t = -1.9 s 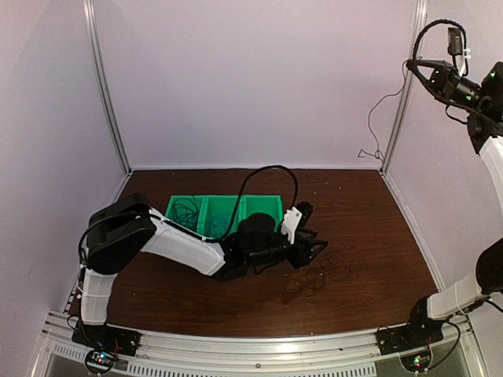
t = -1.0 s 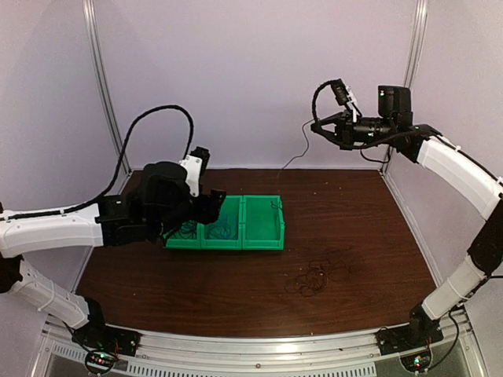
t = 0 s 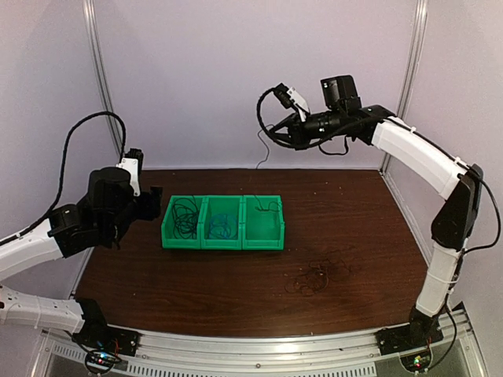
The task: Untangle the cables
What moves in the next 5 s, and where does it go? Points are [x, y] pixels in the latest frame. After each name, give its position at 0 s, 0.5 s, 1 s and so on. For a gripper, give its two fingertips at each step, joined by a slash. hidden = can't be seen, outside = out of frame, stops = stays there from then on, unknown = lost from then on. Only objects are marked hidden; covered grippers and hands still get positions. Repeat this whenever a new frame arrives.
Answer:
thin brown cable: [262, 179] [254, 198] [252, 201] [252, 216] [254, 223] [256, 227] [256, 229] [256, 229] [256, 229] hidden hidden
thin brown cable: [327, 266] [327, 266] [327, 266] [327, 266] [327, 266] [327, 266] [327, 266] [327, 266] [328, 263] [335, 221] [322, 211]
robot's left gripper: [137, 187]/[161, 189] [139, 189]/[163, 192] [140, 191]/[164, 194] [141, 195]/[165, 198] [143, 196]/[166, 199] [149, 196]/[172, 200] [199, 209]/[217, 218] [218, 210]/[236, 221] [221, 207]/[238, 218] [286, 203]/[304, 219] [318, 207]/[323, 209]
robot's right gripper: [270, 135]/[270, 135] [269, 158]/[269, 158] [273, 166]/[273, 166] [266, 197]/[266, 197] [268, 211]/[269, 208] [279, 207]/[284, 197] [350, 231]/[357, 223] [356, 256]/[362, 248] [358, 254]/[358, 254] [346, 185]/[346, 185] [334, 183]/[334, 183]

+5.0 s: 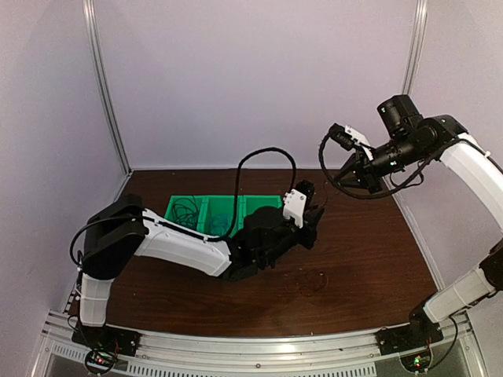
thin brown cable: [321, 210] [333, 192] [322, 192] [325, 198] [322, 195] [322, 186] [322, 178] [311, 174] [275, 186] [264, 209] [265, 218]
robot's left gripper: [318, 207]/[323, 209] [323, 225]/[324, 226] [311, 257]/[311, 257] [288, 233]/[297, 241] [301, 227]/[308, 234] [302, 233]/[302, 233] [280, 274]/[280, 274] [279, 240]/[279, 240] [253, 195]/[253, 195] [261, 205]/[261, 205] [262, 213]/[262, 213]
robot's right gripper: [334, 183]/[334, 183] [338, 157]/[338, 157] [343, 140]/[343, 140] [342, 149]/[342, 149] [342, 147]/[342, 147] [345, 139]/[345, 139] [361, 103]/[361, 103] [336, 110]/[336, 110] [291, 142]/[291, 142] [271, 184]/[271, 184] [270, 195]/[270, 195]

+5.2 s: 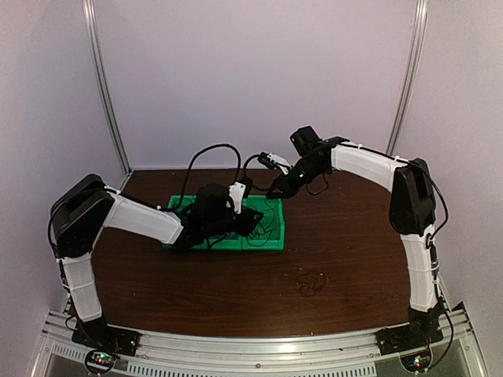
thin brown cable: [311, 282] [311, 282] [311, 282] [311, 282] [311, 282] [311, 282] [311, 282] [307, 272] [300, 253] [302, 249] [316, 211]
thin brown cable: [304, 284] [304, 284] [304, 284] [304, 284] [304, 284] [304, 284] [304, 284] [301, 276] [295, 261] [295, 259] [293, 237]
robot's left gripper: [253, 212]/[262, 216] [235, 206]/[247, 212] [221, 213]/[233, 219] [215, 215]/[228, 221] [214, 215]/[227, 221] [215, 218]/[227, 225] [215, 220]/[227, 227] [234, 235]/[245, 243] [270, 249]/[280, 257] [281, 257]/[286, 261] [284, 256]/[284, 256]
robot's right gripper: [269, 197]/[271, 195] [285, 199]/[288, 192] [279, 230]/[280, 218] [274, 219]/[274, 219] [279, 219]/[282, 210] [314, 256]/[313, 239] [310, 282]/[306, 267] [301, 263]/[301, 263] [298, 240]/[298, 240] [299, 238]/[299, 238] [303, 224]/[303, 224]

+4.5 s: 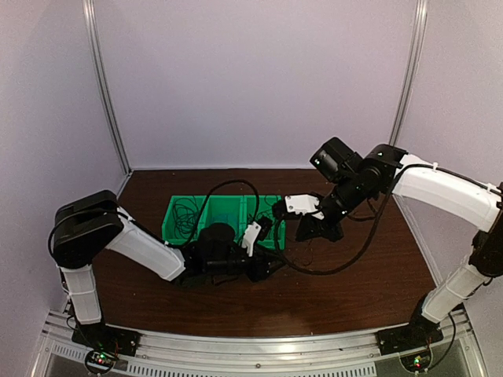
thin brown cable: [301, 252] [315, 214] [328, 179] [338, 197] [347, 221] [352, 228] [355, 224] [371, 199] [386, 180] [385, 179] [342, 185]
thin brown cable: [296, 261] [293, 238] [292, 216] [300, 230] [312, 248] [329, 247] [326, 248] [312, 253] [274, 275] [235, 265] [222, 224]
robot's left gripper: [280, 256]/[286, 262] [285, 256]/[285, 256] [274, 246]/[274, 246] [272, 237]/[272, 237] [266, 249]/[276, 256] [304, 253]/[312, 257] [313, 250]/[321, 251] [315, 249]/[316, 249] [270, 274]/[271, 274] [226, 266]/[226, 266] [212, 220]/[212, 220]
robot's right gripper: [299, 239]/[299, 239] [301, 233]/[301, 233] [349, 147]/[349, 147] [354, 147]/[354, 147] [373, 199]/[373, 199] [373, 203]/[373, 203] [372, 204]/[372, 204] [381, 197]/[381, 197] [406, 158]/[406, 158] [408, 160]/[408, 160] [352, 163]/[352, 163]

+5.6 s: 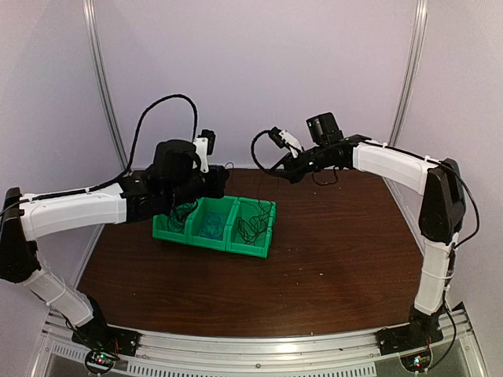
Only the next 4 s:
thin brown cable: [267, 193] [260, 210] [257, 215] [257, 214] [257, 215] [257, 219] stops
thin brown cable: [233, 187] [240, 205] [242, 214] [241, 214] [245, 216] [249, 221] stops
robot's left gripper: [227, 173]/[227, 173] [230, 188]/[230, 188] [227, 198]/[227, 198] [224, 202]/[224, 202] [233, 199]/[234, 199] [247, 205]/[247, 205] [253, 213]/[253, 213] [248, 216]/[248, 216] [238, 209]/[251, 208]
robot's right gripper: [271, 173]/[271, 173] [260, 204]/[260, 204] [262, 201]/[268, 197] [275, 190]/[280, 182] [271, 206]/[275, 199] [259, 208]/[259, 208] [262, 216]/[265, 211] [281, 189]/[287, 183] [312, 174]/[319, 167]

